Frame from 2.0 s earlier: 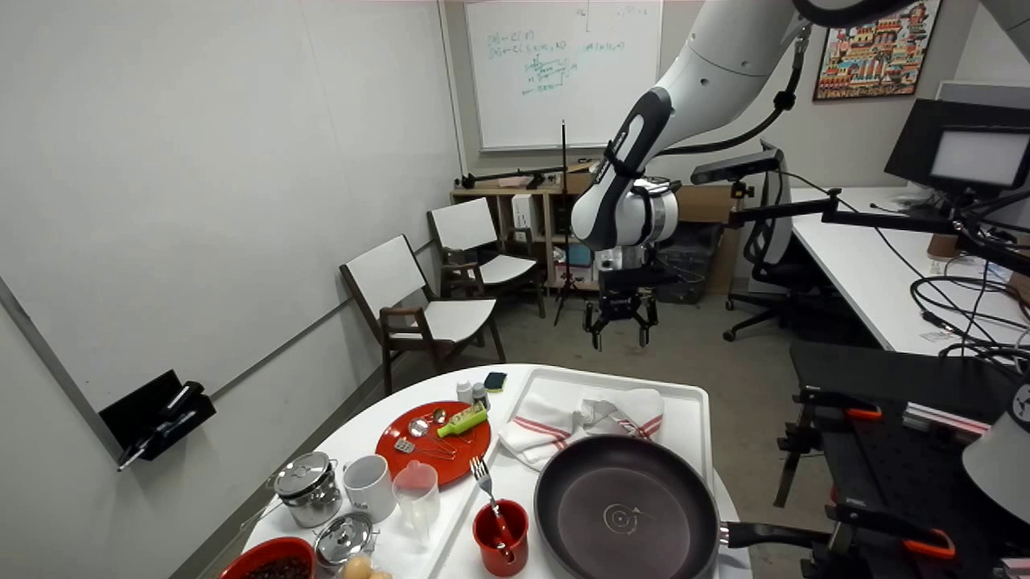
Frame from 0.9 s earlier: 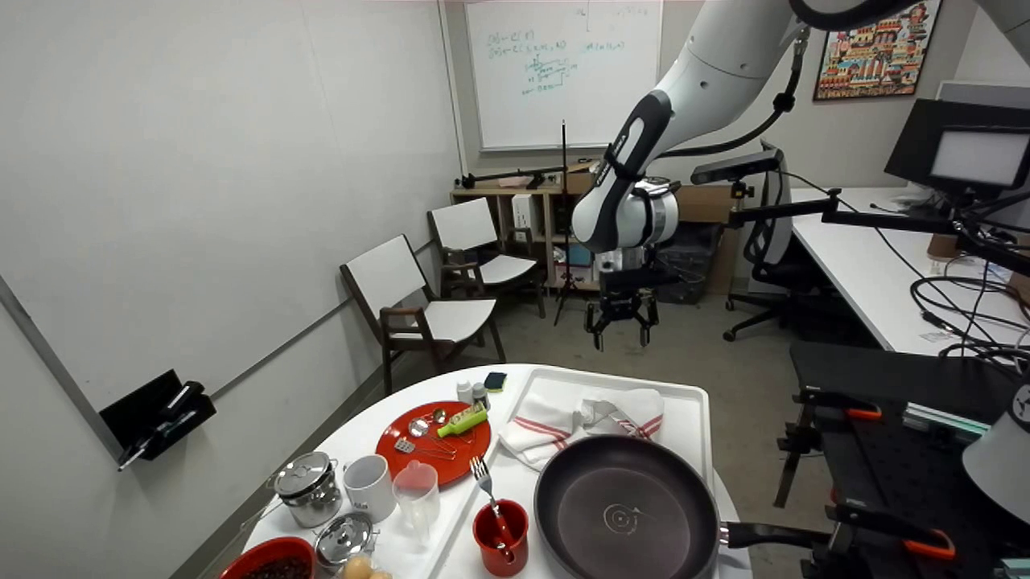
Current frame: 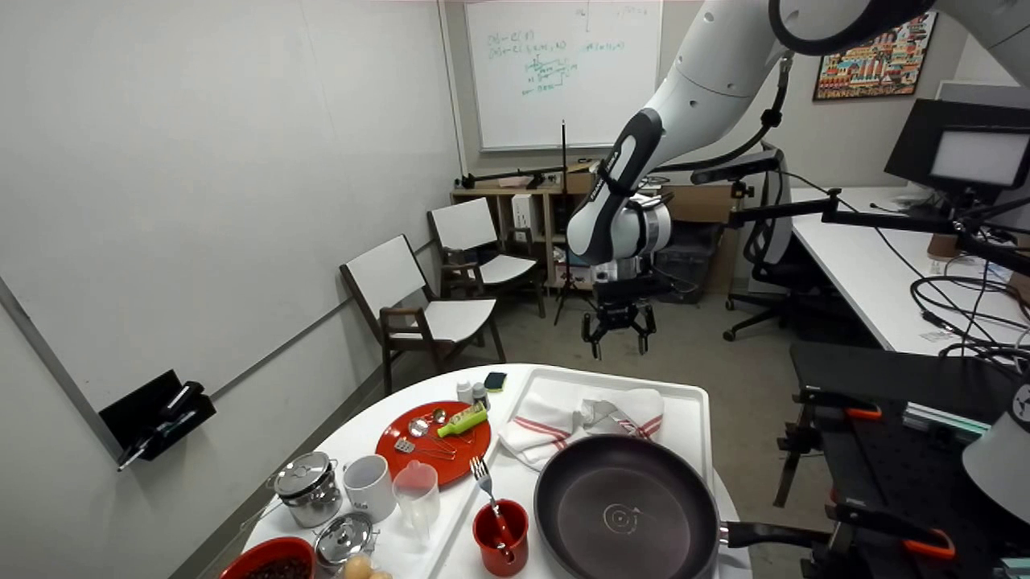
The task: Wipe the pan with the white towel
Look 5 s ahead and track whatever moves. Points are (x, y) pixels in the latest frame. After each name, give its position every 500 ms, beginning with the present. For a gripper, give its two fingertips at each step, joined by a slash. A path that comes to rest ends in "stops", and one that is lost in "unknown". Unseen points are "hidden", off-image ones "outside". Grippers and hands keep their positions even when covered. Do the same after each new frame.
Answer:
gripper: (641, 352)/(601, 359) (636, 363)/(597, 370) (640, 372)/(604, 385) (643, 373)/(615, 393) (618, 371)/(596, 393) (609, 383)/(590, 405) (626, 388)/(607, 409) (624, 392)/(603, 413) (638, 398)/(616, 420) (647, 402)/(624, 424) (638, 409)/(627, 421)

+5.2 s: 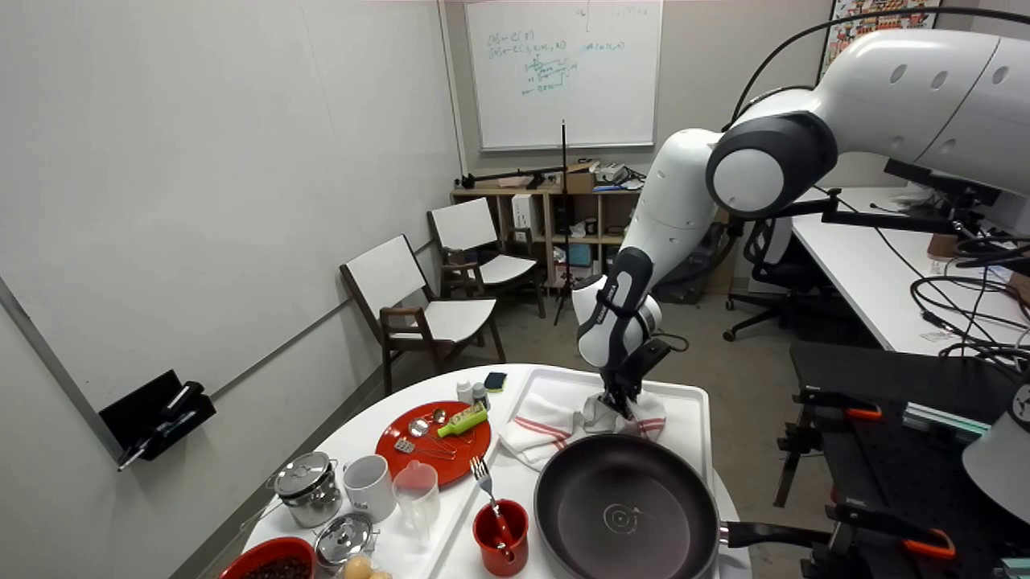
white towel with red stripes: (624, 417) (621, 407) (619, 397) (625, 401) (636, 417) (636, 423) (634, 436) (633, 449) (631, 463) stops
gripper: (634, 411)/(628, 417) (628, 397)/(625, 399) (627, 372)/(625, 375) (625, 380)/(624, 384) (637, 397)/(638, 401) (634, 399)/(636, 403) (644, 425)/(647, 430) (634, 433)/(637, 438) stops

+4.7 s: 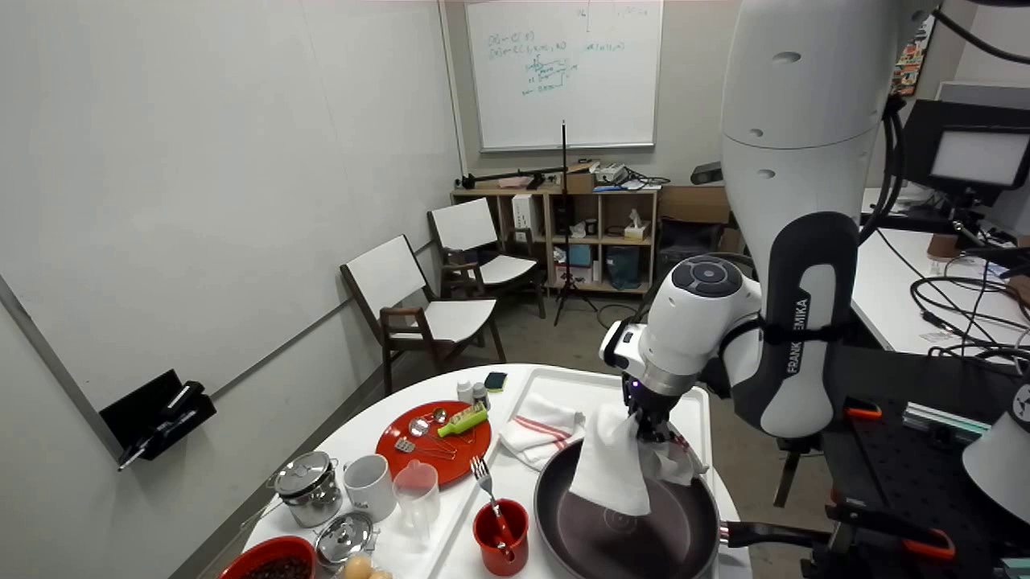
white towel with red stripes: (631, 458) (631, 458) (626, 472) (621, 486) (624, 510) (628, 524) (608, 503) (614, 520) (624, 543) (636, 543) (633, 502)
gripper: (628, 431)/(631, 436) (628, 430)/(631, 436) (628, 430)/(631, 436) (622, 450)/(625, 455) (621, 480)/(623, 485) (626, 503)/(629, 508) (605, 486)/(607, 491) (576, 489)/(577, 494) (584, 542)/(587, 547) (631, 544)/(635, 548) (627, 490)/(630, 494)

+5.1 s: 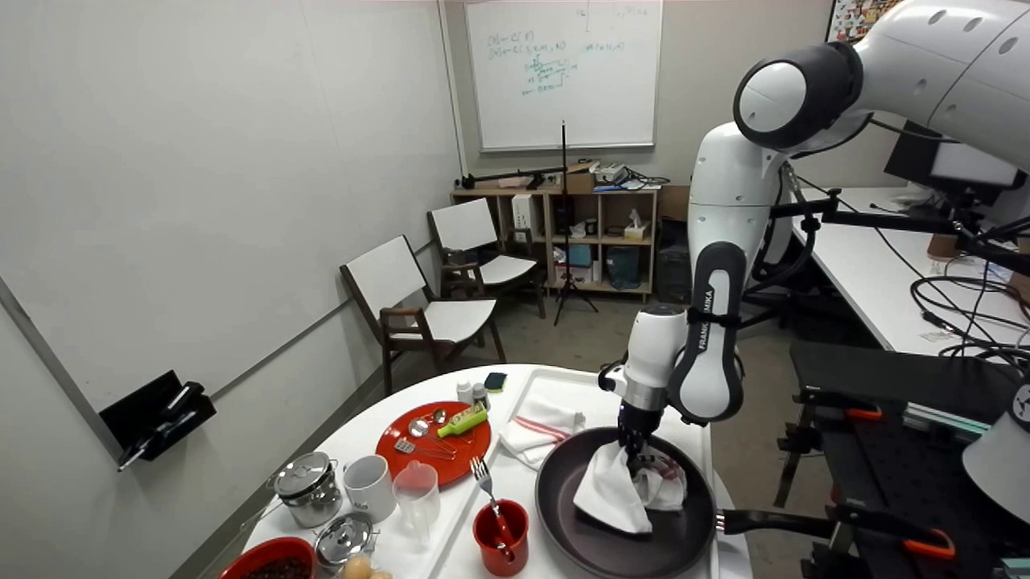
white towel with red stripes: (626, 486) (616, 471) (587, 449) (578, 469) (588, 486) (609, 502) (620, 491) (629, 473) (613, 479) (595, 496) (592, 500)
gripper: (624, 473)/(626, 476) (618, 458)/(619, 462) (575, 432)/(576, 436) (551, 450)/(552, 454) (576, 479)/(578, 484) (602, 486)/(605, 490) (629, 465)/(631, 469) (637, 452)/(639, 456) (619, 457)/(620, 461) (588, 477)/(590, 481) (576, 481)/(578, 485)

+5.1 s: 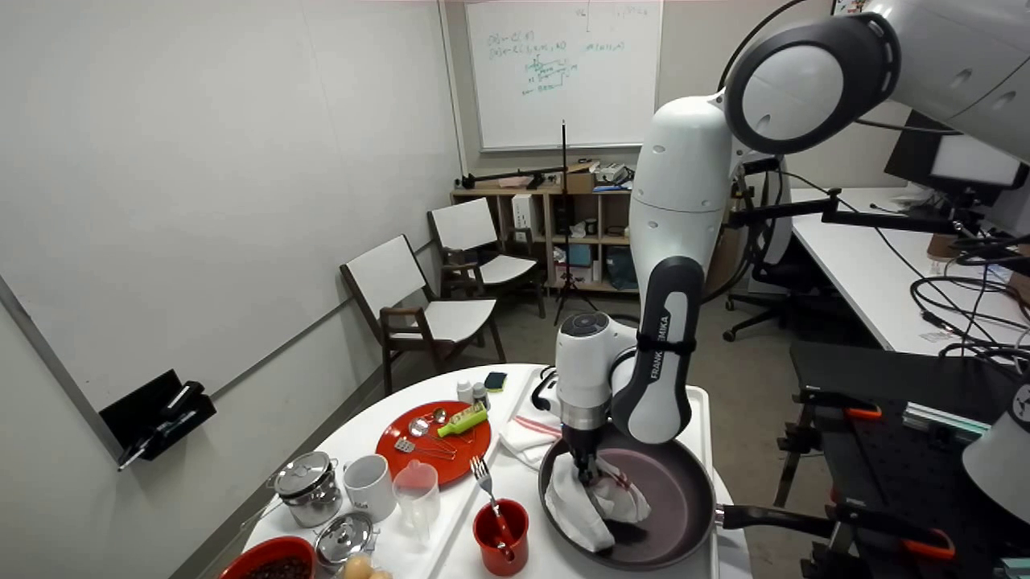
white towel with red stripes: (592, 500) (609, 480) (624, 461) (630, 454) (636, 469) (647, 490) (658, 512) (635, 518) (617, 516) stops
gripper: (579, 478)/(581, 482) (603, 474)/(605, 478) (626, 443)/(628, 447) (633, 438)/(635, 442) (640, 458)/(642, 462) (662, 486)/(666, 491) (669, 508)/(673, 513) (624, 524)/(628, 529) (597, 499)/(601, 505) (603, 501)/(606, 506) (611, 503)/(614, 508)

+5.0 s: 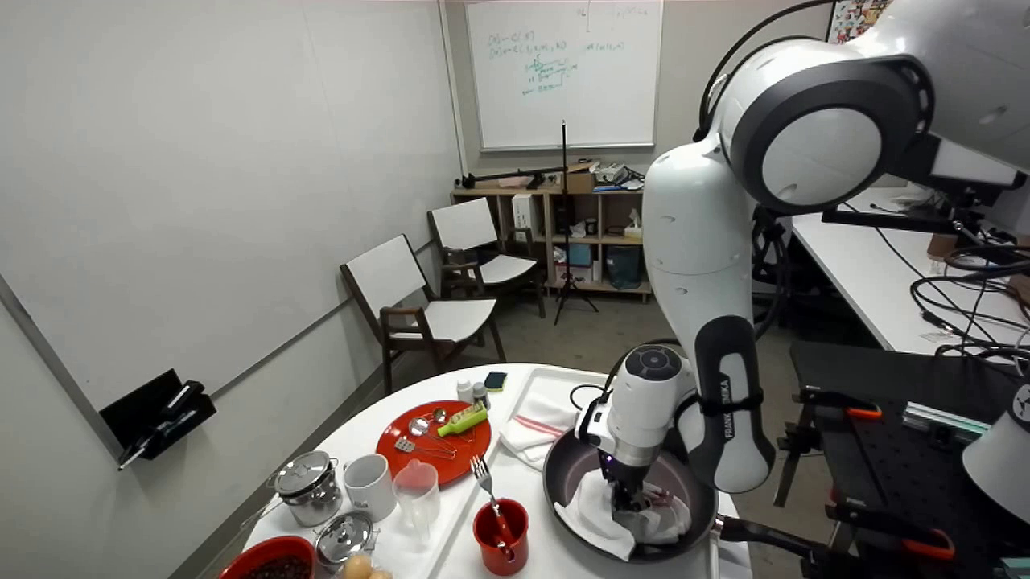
white towel with red stripes: (618, 513) (610, 472) (604, 448) (597, 429) (603, 383) (614, 373) (622, 376) (622, 385) (618, 387) stops
gripper: (611, 503)/(614, 508) (606, 451)/(607, 455) (600, 448)/(601, 452) (587, 407)/(588, 412) (595, 363)/(595, 367) (615, 354)/(615, 357) (623, 353)/(622, 355) (625, 366)/(624, 368) (621, 366)/(619, 368) stops

